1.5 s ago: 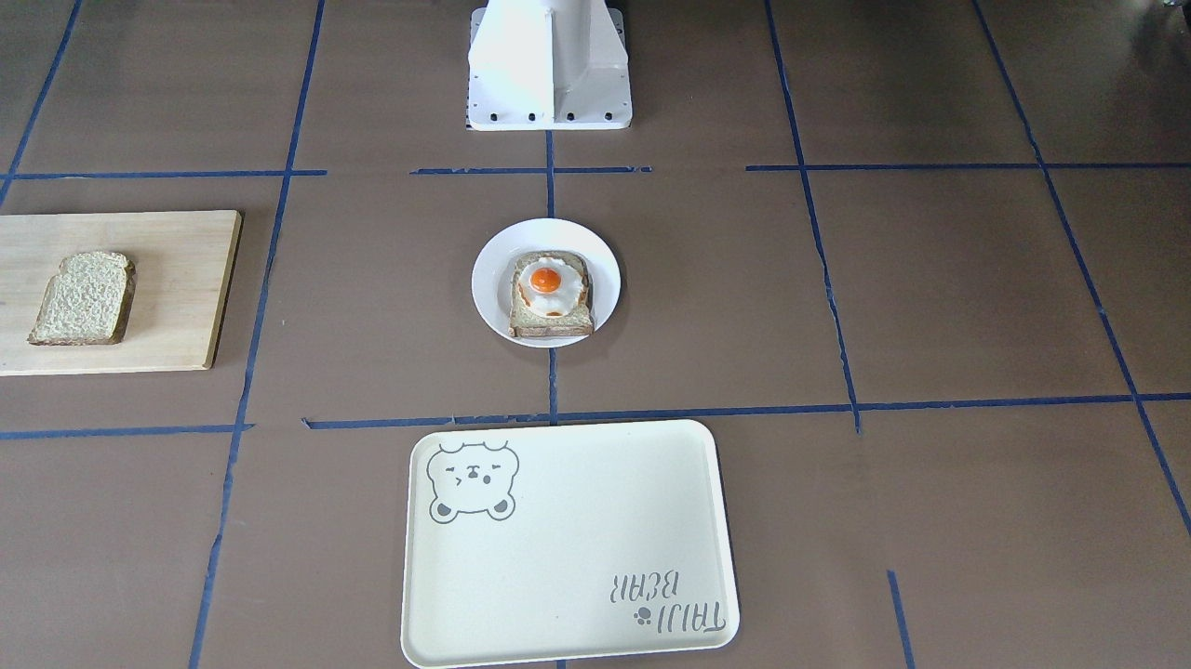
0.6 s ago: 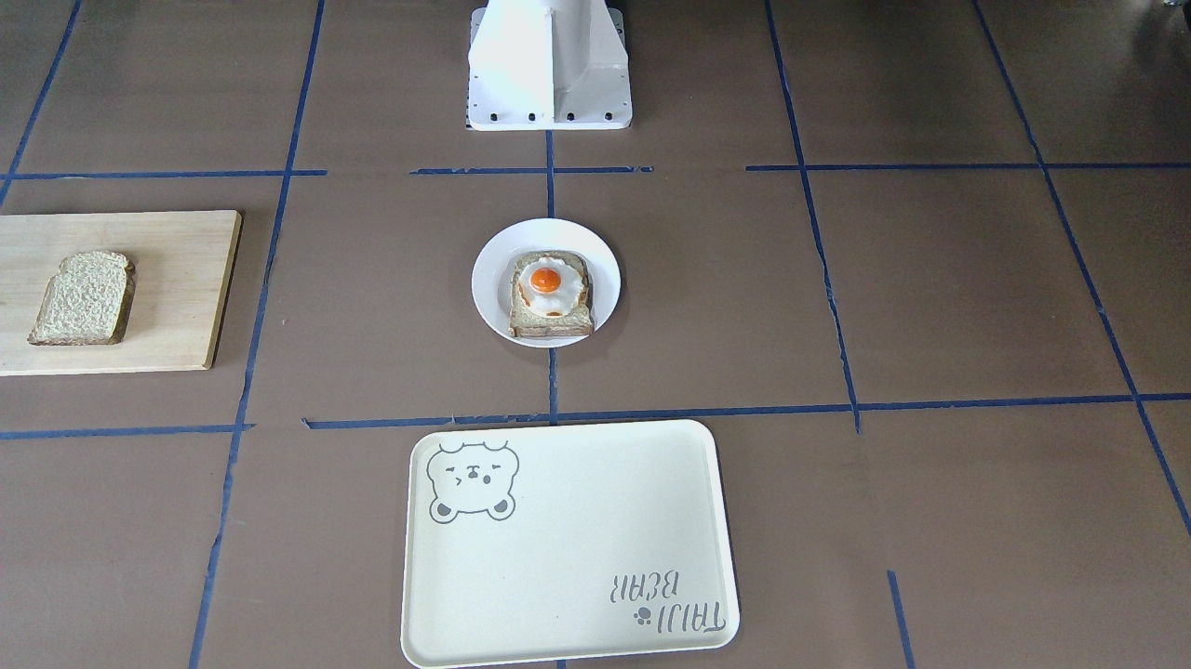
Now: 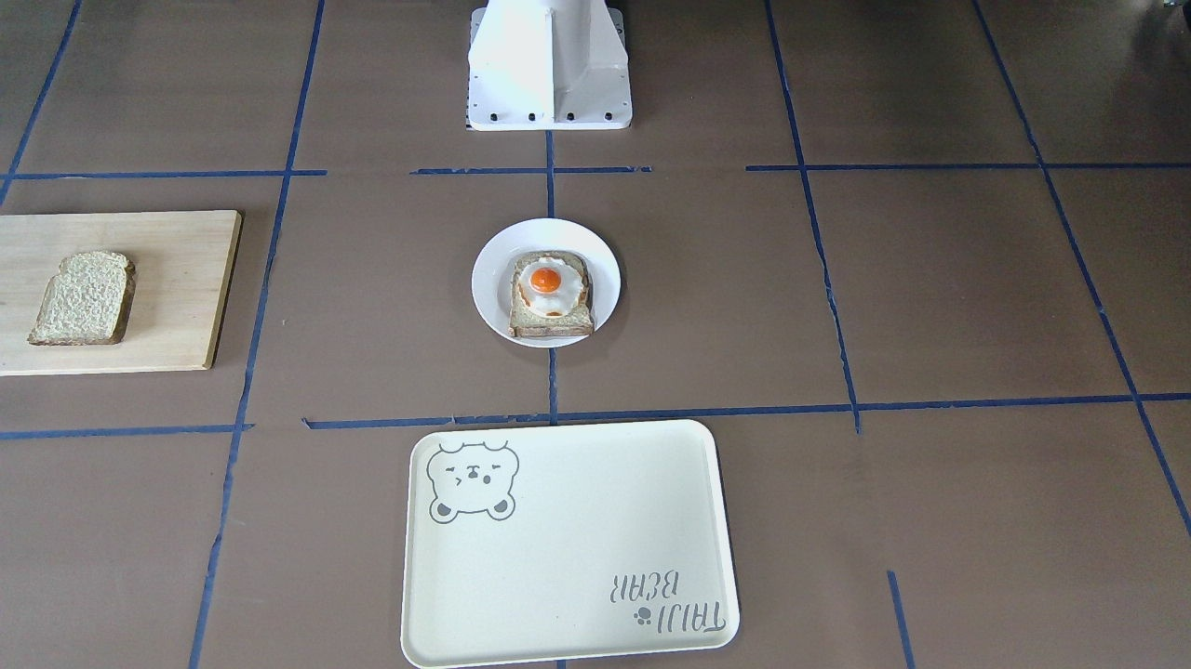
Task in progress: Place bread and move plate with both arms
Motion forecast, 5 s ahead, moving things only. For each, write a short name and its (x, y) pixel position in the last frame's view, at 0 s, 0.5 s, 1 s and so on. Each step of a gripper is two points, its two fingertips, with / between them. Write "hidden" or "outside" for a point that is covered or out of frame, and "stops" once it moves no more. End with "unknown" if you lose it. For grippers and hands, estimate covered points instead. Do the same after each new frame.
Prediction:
robot's right gripper: outside outside outside outside (46, 292)/outside (73, 297)/(18, 298) (77, 299)/(44, 300) (69, 298)/(48, 298) (67, 297)/(45, 297) (64, 295)/(44, 295) (54, 297)/(50, 297)

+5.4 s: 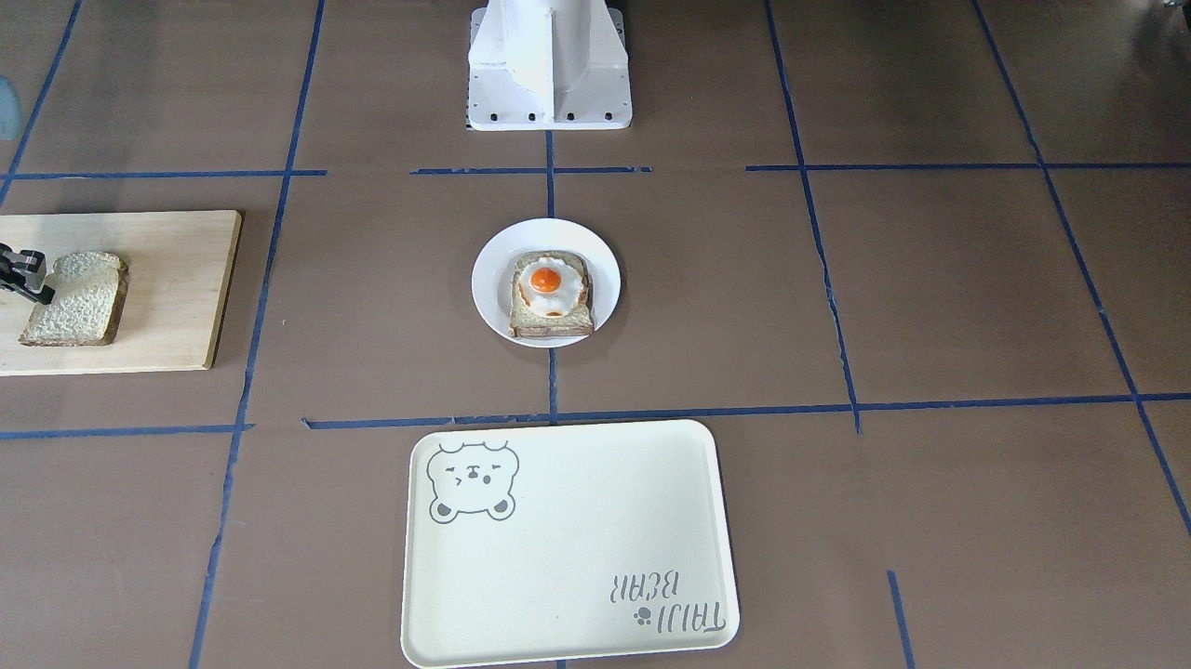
plain bread slice: (76, 299) (82, 298) (173, 298) (318, 299) (428, 289) (521, 274) (546, 270) stops
robot's left gripper: outside outside outside outside outside outside outside outside outside outside/(1184, 229) (1076, 259)/(1016, 253)
robot's right gripper: (54, 298)/(51, 298) (56, 292)/(53, 292) (56, 278)/(54, 279) (220, 293)/(219, 293) (444, 266)/(442, 266) (509, 253)/(507, 254) (514, 255)/(512, 255) (515, 256)/(506, 259) (509, 269)/(464, 281) (397, 309)/(328, 317) (223, 312)/(133, 321)

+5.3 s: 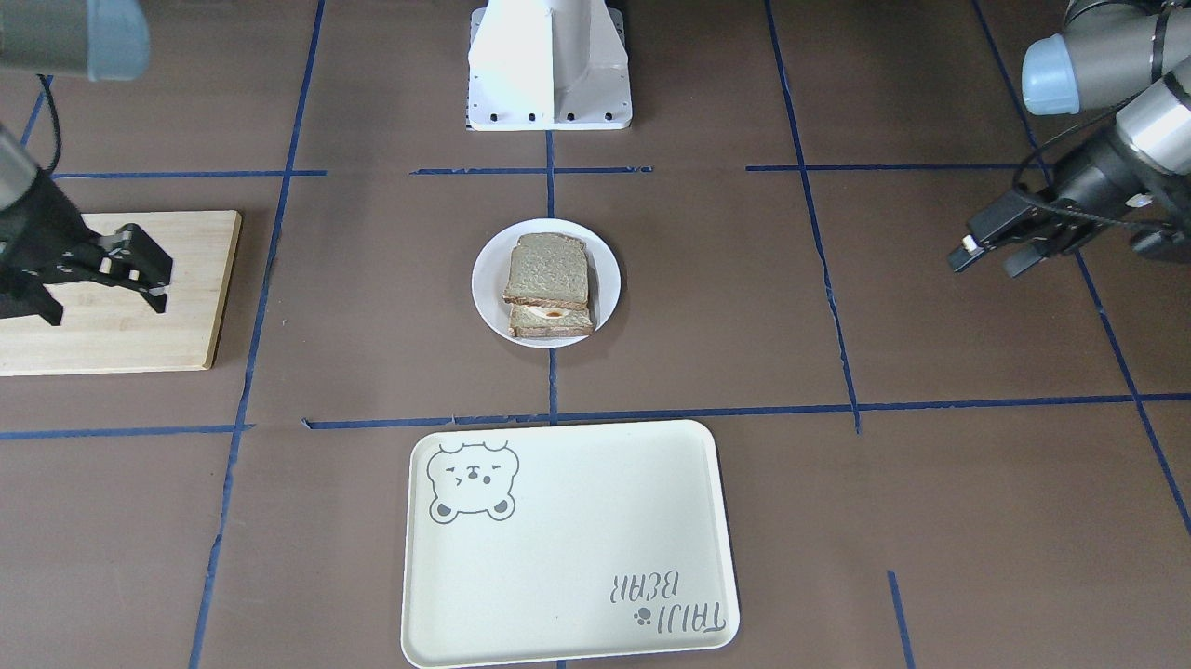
plain bread slice: (547, 271) (547, 271) (547, 271) (547, 271) (547, 271) (547, 271) (547, 272) (545, 276) (537, 283) (530, 291) (552, 417)
round white plate: (545, 282) (545, 282) (545, 282) (545, 282) (545, 282) (545, 282) (544, 283) (542, 286) (536, 291) (531, 297) (557, 419)
bread slice with fried egg: (551, 294) (551, 294) (551, 294) (551, 294) (551, 294) (551, 294) (551, 295) (549, 300) (545, 307) (540, 315) (570, 436)
robot's left gripper: (983, 277)/(932, 273) (841, 291)/(803, 288) (693, 257)/(662, 249) (642, 271)/(617, 267) (625, 279)/(607, 277) (612, 279)/(595, 279) (603, 281)/(590, 281) (596, 278)/(591, 278) (581, 261)/(579, 261) (581, 280)/(580, 280) (592, 388)/(591, 388)
robot's right gripper: (121, 306)/(26, 320) outside outside outside outside outside outside outside outside outside outside

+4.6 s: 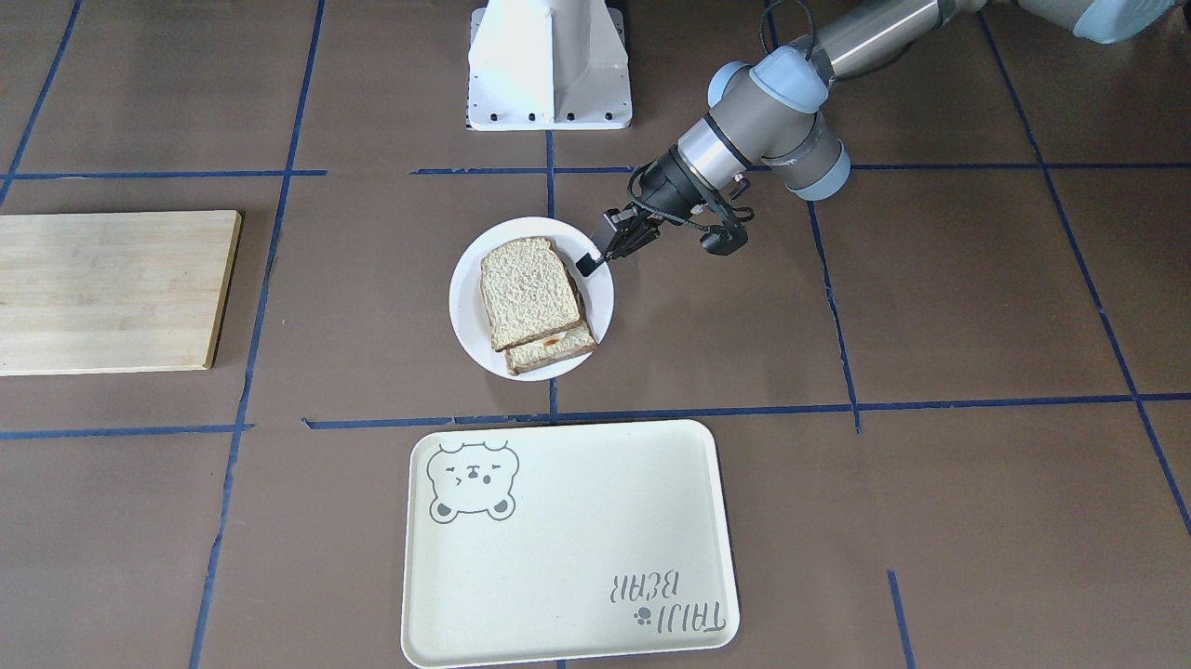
plain bread slice: (528, 292) (556, 438) (576, 535) stops
round white plate: (530, 297) (562, 439) (583, 534) stops
bread slice with fried egg: (540, 316) (575, 456) (600, 548) stops
robot's left gripper: (583, 291)/(581, 291) (595, 404)/(594, 405) (607, 485)/(606, 486) (609, 482)/(605, 487) (658, 418)/(634, 441) (754, 356)/(712, 374) (961, 305)/(894, 317) outside/(1121, 276) outside outside outside

